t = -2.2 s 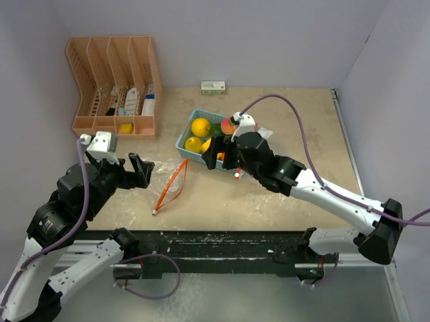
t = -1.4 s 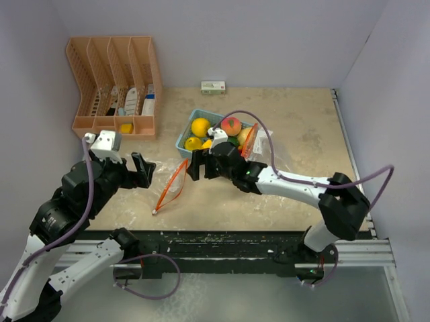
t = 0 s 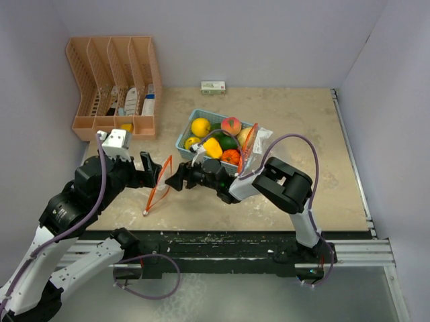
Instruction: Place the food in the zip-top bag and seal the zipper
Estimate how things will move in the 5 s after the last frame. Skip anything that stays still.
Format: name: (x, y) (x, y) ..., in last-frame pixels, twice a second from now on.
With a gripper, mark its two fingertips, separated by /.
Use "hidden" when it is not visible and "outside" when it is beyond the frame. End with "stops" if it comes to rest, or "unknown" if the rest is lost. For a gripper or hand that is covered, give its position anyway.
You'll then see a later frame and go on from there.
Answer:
clear zip bag with orange zipper: (148, 182) (148, 182) (159, 162) (164, 156) (169, 154) (170, 156) (167, 160) (158, 166) (150, 169) (155, 168) (163, 168)
robot's left gripper: (134, 162)/(161, 166) (135, 163)/(161, 167) (137, 163)/(162, 167) (141, 163)/(166, 166) (145, 158)/(168, 160) (155, 160)/(170, 161) (145, 158)/(145, 158) (133, 162)/(133, 162) (132, 168)/(132, 168) (136, 170)/(136, 170) (148, 167)/(148, 167)
robot's right gripper: (165, 182)/(176, 176) (159, 178)/(167, 174) (168, 159)/(168, 159) (173, 147)/(173, 147) (176, 147)/(176, 147) (175, 151)/(175, 151) (191, 152)/(191, 152) (184, 162)/(200, 154) (192, 167)/(211, 149) (220, 130)/(243, 127) (219, 125)/(241, 121)

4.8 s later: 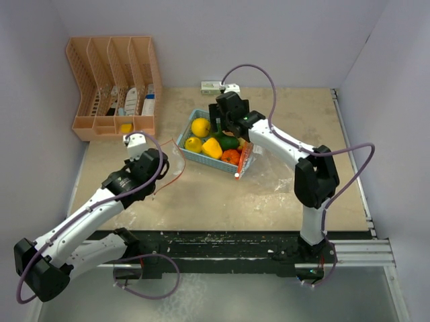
clear zip bag with orange zipper: (163, 168) (164, 168) (164, 168) (164, 168) (163, 168) (162, 169) (163, 170) (161, 169) (158, 170) (155, 171) (153, 169)
red peach: hidden hidden (228, 127) (211, 135) (174, 162) (172, 163) hidden (150, 175) stops
small orange pumpkin: (230, 158) (231, 158) (231, 158) (231, 159) hidden (232, 159) hidden (232, 160) (232, 160) (232, 160) (213, 150)
robot's right gripper: (217, 125)/(239, 121) (222, 125)/(244, 122) (225, 127)/(239, 125) (200, 138)/(215, 132) (166, 163)/(178, 157) (160, 161)/(181, 155) (179, 153)/(202, 148) (215, 148)/(238, 148) (220, 159)/(241, 158) (224, 157)/(238, 156) (209, 137)/(223, 134)

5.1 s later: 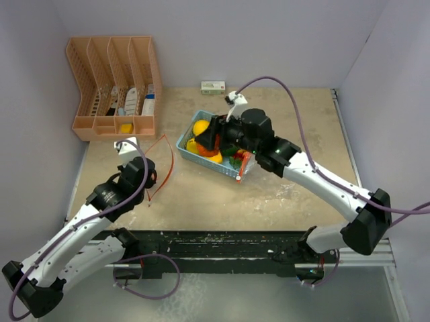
clear zip bag with orange zipper: (153, 169) (152, 169) (152, 169) (155, 172) (160, 175) stops
small orange pumpkin: (208, 147) (175, 157) (164, 154) (163, 153) (163, 166) (157, 181) stops
dark green avocado: (228, 147) (228, 147) (228, 147) hidden (228, 147) (228, 147) hidden hidden hidden (220, 143) (220, 143)
green-yellow mango: hidden (220, 134) (220, 134) hidden (220, 134) (220, 134) hidden hidden hidden (210, 133) (210, 133)
red berry cluster with leaves: (238, 158) hidden hidden hidden (238, 158) (238, 158) (238, 158) (236, 157) hidden (234, 150) (234, 150)
yellow lemon: (202, 129) (202, 129) (202, 129) (202, 129) (202, 129) (202, 129) (202, 129) (200, 129) (193, 131) (190, 135) (190, 135)
pale yellow pear: hidden (247, 141) (247, 141) (247, 141) (247, 141) (247, 141) (246, 141) (246, 139) (241, 131) (237, 131) hidden
robot's right gripper: (196, 139)/(209, 135) (157, 153)/(167, 150) (154, 143)/(165, 142) (149, 141)/(159, 141) (159, 154)/(172, 155) (154, 159)/(175, 155) (196, 130)/(219, 131) (203, 153)/(225, 150) (201, 155)/(221, 152) (200, 133)/(223, 132) (211, 137)/(232, 140)

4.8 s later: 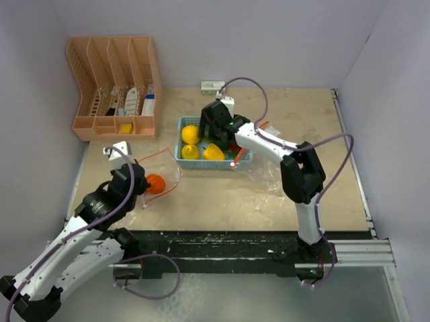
dark green avocado: (220, 143) (220, 143) (220, 143) (198, 139) (169, 149) (163, 177) (163, 193) stops
green-yellow mango: (210, 133) (210, 133) (210, 133) hidden (210, 133) hidden (210, 133) (210, 133) (210, 133) (204, 131) (188, 136)
robot's right gripper: (204, 133)/(226, 135) (214, 136)/(233, 140) (216, 145)/(231, 148) (199, 130)/(214, 128) (157, 168)/(167, 158) (151, 172)/(168, 163) (168, 142)/(190, 136) (199, 128)/(220, 127) (203, 135)/(223, 133) (206, 139)/(222, 137) (179, 144)/(195, 137)

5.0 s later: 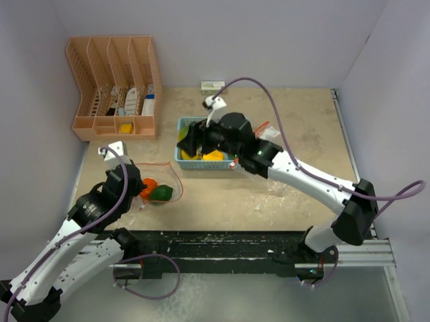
clear zip bag with orange zipper: (264, 156) (264, 156) (264, 156) (264, 156) (273, 160) (276, 162) stops
green-yellow mango: (187, 136) (166, 174) (171, 189) (170, 191) (169, 192) (168, 193) (168, 194) (167, 195) (167, 195) (169, 194) (173, 194)
red berry cluster with leaves: (234, 150) (234, 150) (234, 150) (234, 150) (235, 150) (235, 150) (235, 151) (234, 151) (228, 132) (202, 148) (170, 175)
robot's right gripper: (180, 143)/(196, 135) (160, 184)/(173, 172) (158, 185)/(176, 171) (199, 139)/(222, 135) (224, 152)/(247, 151) (224, 151)/(246, 148) (225, 154)/(246, 151) (232, 154)/(235, 153) (230, 129)/(230, 129) (191, 161)/(192, 161) (169, 188)/(169, 188)

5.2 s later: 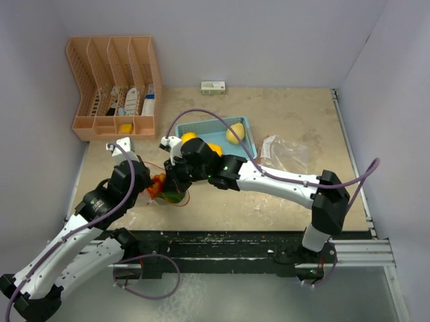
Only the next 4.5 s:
clear zip bag with orange zipper: (163, 185) (163, 187) (164, 188) (163, 187) (163, 183) (172, 173) (181, 160) (173, 152) (163, 146) (163, 147)
red peach: hidden hidden hidden hidden hidden hidden (173, 167) hidden hidden (167, 174)
small orange pumpkin: (155, 190) (155, 190) (156, 191) (155, 190) (154, 187) (167, 174) (177, 161) (169, 157) (162, 152) (163, 155)
dark green avocado: (165, 194) (165, 194) (165, 194) (164, 193) (161, 192) (176, 177) (190, 161) (178, 151) (166, 142) (166, 141)
green-yellow mango: (174, 193) (175, 195) (175, 195) (175, 195) (172, 191) (176, 185) (183, 176) (175, 168) (167, 161) (167, 159)
red berry cluster with leaves: (159, 184) (160, 186) (161, 187) (160, 187) (158, 184) hidden hidden hidden hidden (162, 174)
robot's left gripper: (148, 169)/(148, 169) (152, 170)/(152, 170) (152, 171)/(152, 171) (151, 171)/(151, 171) (149, 173)/(149, 173) (147, 171)/(147, 171) (138, 173)/(160, 172) (160, 177)/(178, 180) (157, 176)/(171, 176) (158, 165)/(159, 165)
robot's right gripper: (163, 188)/(163, 188) (160, 187)/(172, 178) (182, 197)/(194, 188) (183, 201)/(190, 197) (183, 190)/(183, 190) (172, 166)/(172, 166) (190, 146)/(190, 146) (168, 126)/(168, 126) stops

